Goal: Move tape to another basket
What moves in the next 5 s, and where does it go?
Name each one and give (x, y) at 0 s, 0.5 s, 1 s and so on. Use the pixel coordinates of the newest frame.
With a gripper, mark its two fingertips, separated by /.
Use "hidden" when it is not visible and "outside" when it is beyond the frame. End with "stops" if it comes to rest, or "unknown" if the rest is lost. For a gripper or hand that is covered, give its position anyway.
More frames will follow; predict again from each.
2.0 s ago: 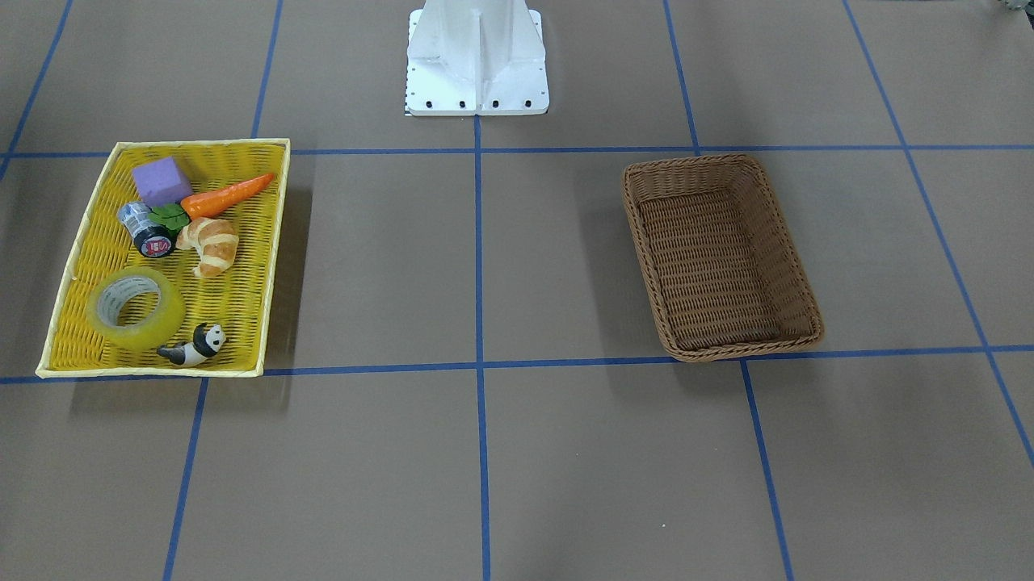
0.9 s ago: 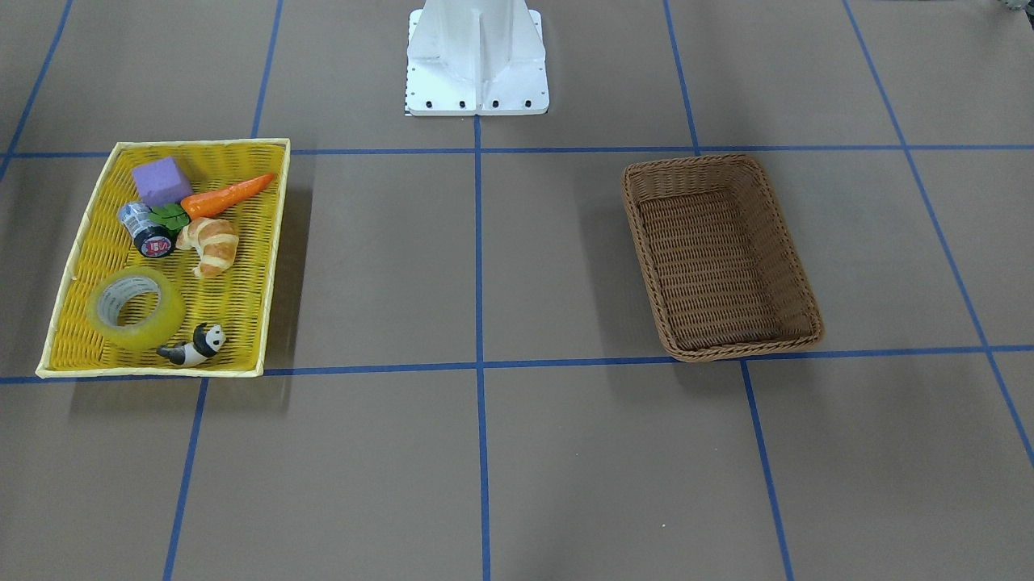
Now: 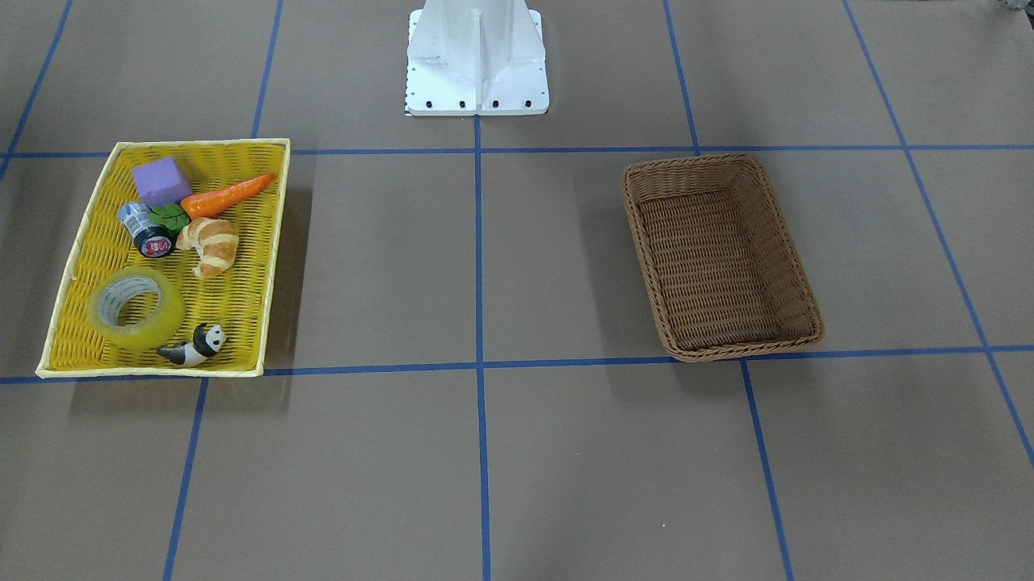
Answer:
robot's right gripper: outside outside outside outside outside (87, 290)/(16, 328) (113, 294)/(48, 330) (130, 301)/(82, 329) (125, 304)/(79, 331) (123, 309)/(82, 333) (110, 320)/(96, 328)

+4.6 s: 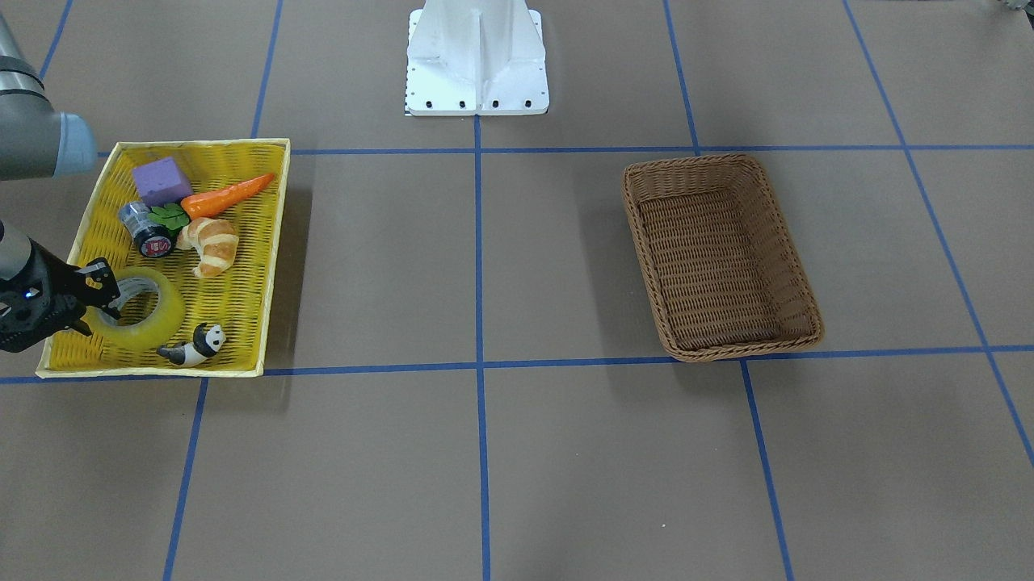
yellow tape roll: (137, 308) (144, 297) (150, 286) (184, 264) (254, 227) (318, 181) (378, 131) (439, 81) (455, 71) (464, 69) (474, 74)
robot's left gripper: outside outside outside outside (988, 281)/(949, 270) (845, 246)/(842, 227) (652, 194)/(667, 158) (544, 128)/(560, 83) (515, 101)/(527, 56) (504, 86)/(515, 40) (494, 79)/(504, 36)
robot's right gripper: (121, 311)/(85, 332) (109, 319)/(95, 327) (96, 302)/(81, 311) (151, 283)/(136, 291) (236, 241)/(226, 249) (319, 183)/(310, 192) (391, 133)/(383, 144) (427, 101)/(419, 113) (434, 96)/(426, 108) (444, 93)/(436, 104) (458, 88)/(450, 99)

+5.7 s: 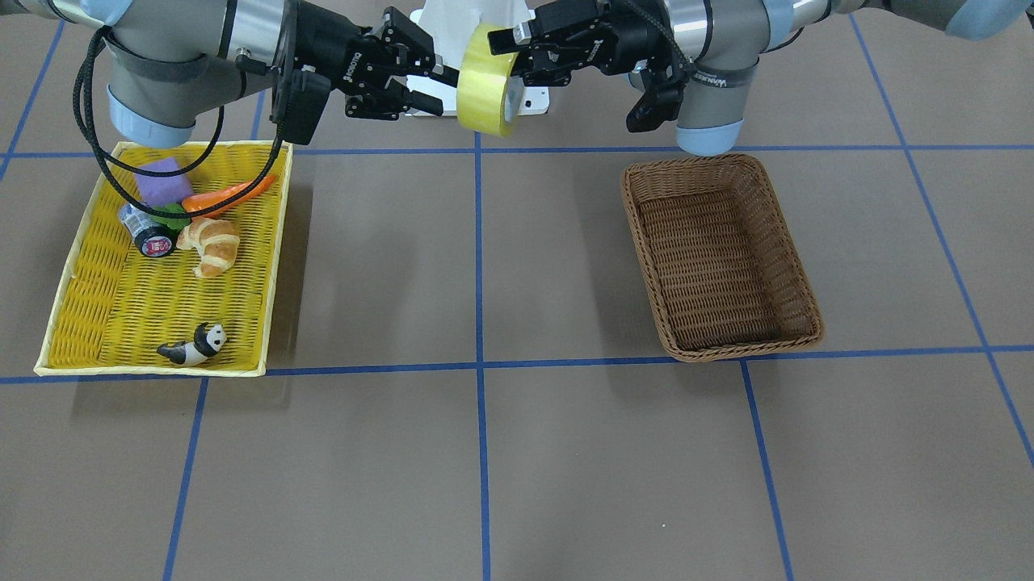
yellow tape roll: (489, 81) (485, 59) (544, 118) (613, 189) (664, 226) (699, 236) (735, 247) (716, 248) (696, 249) stops
robot's left gripper: (488, 67)/(492, 42) (490, 51)/(492, 39) (513, 76)/(515, 65) (585, 186)/(581, 178) (697, 235)/(689, 230) (747, 237)/(735, 234) (717, 246)/(705, 244) (718, 245)/(694, 244) (775, 235)/(719, 232) (915, 215)/(852, 210) outside/(1024, 195)
robot's right gripper: (465, 80)/(443, 112) (460, 70)/(427, 119) (389, 90)/(360, 138) (187, 204)/(154, 250) outside outside outside outside outside outside outside

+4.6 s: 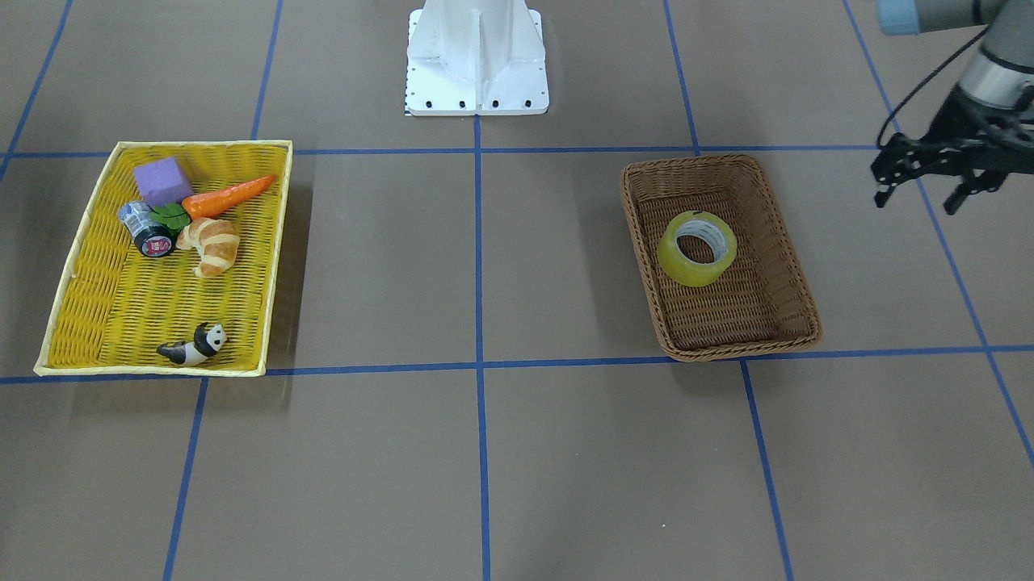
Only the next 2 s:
robot's left gripper: (941, 212)/(877, 205) outside outside stops

